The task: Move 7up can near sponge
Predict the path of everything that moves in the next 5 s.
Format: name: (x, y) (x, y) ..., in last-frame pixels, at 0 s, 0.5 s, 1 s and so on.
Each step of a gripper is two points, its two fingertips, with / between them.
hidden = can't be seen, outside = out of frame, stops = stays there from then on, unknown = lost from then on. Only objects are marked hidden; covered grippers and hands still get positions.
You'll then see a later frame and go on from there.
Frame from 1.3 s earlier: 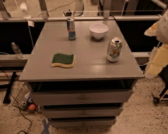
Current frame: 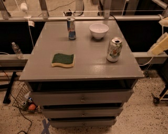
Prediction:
7up can: (114, 50) (114, 50) (114, 50) (114, 50) (114, 50) (114, 50) (114, 50) (113, 50) (113, 50) (111, 47) (107, 44)
robot gripper: (149, 54)/(160, 23) (141, 53)/(149, 26) (133, 52)/(139, 30) (125, 51)/(129, 33) (118, 50)/(121, 32) (114, 51)/(117, 34) (111, 49)/(112, 40) (111, 49)/(112, 40) (109, 49)/(111, 40) (107, 46)/(108, 37) (103, 44)/(104, 34)

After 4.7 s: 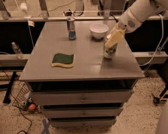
7up can: (111, 46) (105, 43) (99, 40) (91, 44) (85, 46) (80, 47) (78, 47) (77, 47) (75, 46) (74, 45) (74, 44)
robot gripper: (106, 46)/(108, 36) (101, 43)/(102, 33) (96, 41)/(97, 30) (88, 44)/(89, 34) (82, 45)/(83, 36) (77, 46)/(78, 37) (75, 47)/(76, 37) (74, 47)/(75, 37) (72, 46)/(73, 36) (72, 47)/(72, 34) (74, 49)/(71, 31)

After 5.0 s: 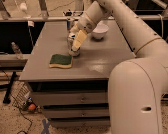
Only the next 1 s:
robot gripper: (74, 49)/(71, 31) (81, 47)/(79, 27) (94, 44)/(95, 19)

